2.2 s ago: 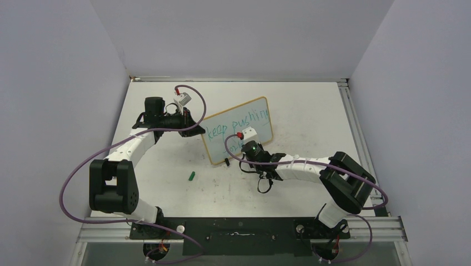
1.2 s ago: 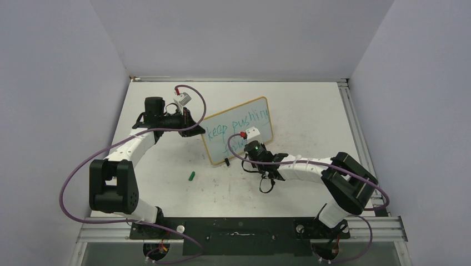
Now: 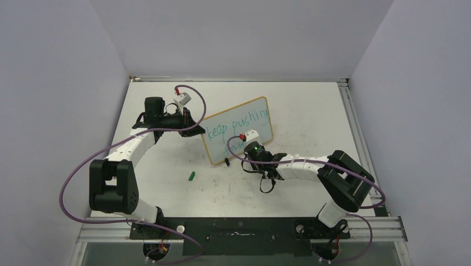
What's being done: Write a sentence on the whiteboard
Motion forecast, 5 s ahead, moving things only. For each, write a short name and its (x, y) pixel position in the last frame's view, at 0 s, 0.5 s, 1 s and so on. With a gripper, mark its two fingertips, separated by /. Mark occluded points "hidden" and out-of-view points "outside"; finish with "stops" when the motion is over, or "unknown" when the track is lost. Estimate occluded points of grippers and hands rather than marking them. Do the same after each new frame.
robot's right gripper: (255, 159)/(257, 158) (256, 156)/(259, 155) (254, 148)/(257, 147) (256, 153)/(258, 152) (256, 155)/(258, 154) (258, 159)/(261, 158) (261, 158)/(264, 157) (260, 159)/(263, 157) (261, 156)/(263, 155) (260, 155)/(263, 154) (263, 148)/(266, 146)

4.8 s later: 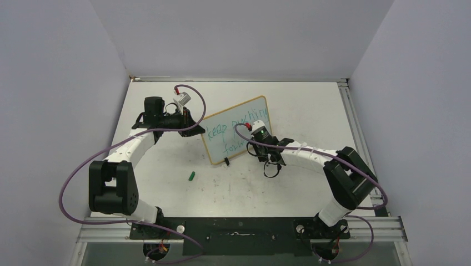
white marker pen: hidden hidden (259, 159) (256, 175) (253, 192) (250, 208) (250, 210) (247, 193) (247, 188) (246, 185) (246, 182)
robot's left gripper: (204, 129)/(205, 130) (200, 126)/(206, 130) (176, 117)/(192, 123) (209, 136)/(221, 157) (234, 178)/(236, 201) (241, 193)/(240, 213) (240, 203)/(240, 207) (238, 196)/(239, 199) (235, 183)/(235, 185) stops
robot's right gripper: (260, 154)/(263, 153) (269, 142)/(272, 141) (258, 158)/(260, 156) (254, 185)/(256, 184) (251, 206)/(252, 205) (246, 211)/(248, 211) (245, 213)/(246, 212) (246, 187)/(250, 185) (246, 173)/(254, 170) (241, 181)/(246, 178) (240, 183)/(242, 182)

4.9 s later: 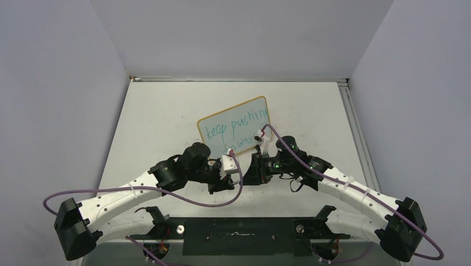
white marker pen: (246, 181) (246, 183) (246, 184) (247, 186) (249, 183) (264, 165) (269, 162) (273, 158) (277, 155) (277, 155) (272, 157)
robot's left gripper: (234, 185)/(234, 187) (234, 186)/(235, 189) (234, 188)/(234, 190) (234, 190)/(234, 193) (234, 189)/(234, 193) (213, 164)/(225, 174) (186, 173)/(202, 173) (186, 178)/(197, 178) (188, 180)/(196, 180) (192, 178)/(195, 178) (198, 179)/(200, 179)
robot's right gripper: (240, 184)/(242, 182) (240, 183)/(243, 181) (241, 184)/(244, 182) (241, 187)/(243, 186) (242, 186)/(244, 185) (263, 164)/(266, 163) (272, 156)/(275, 155) (275, 155)/(278, 153) (276, 155)/(278, 154) (276, 155)/(279, 153) (271, 158)/(273, 156)

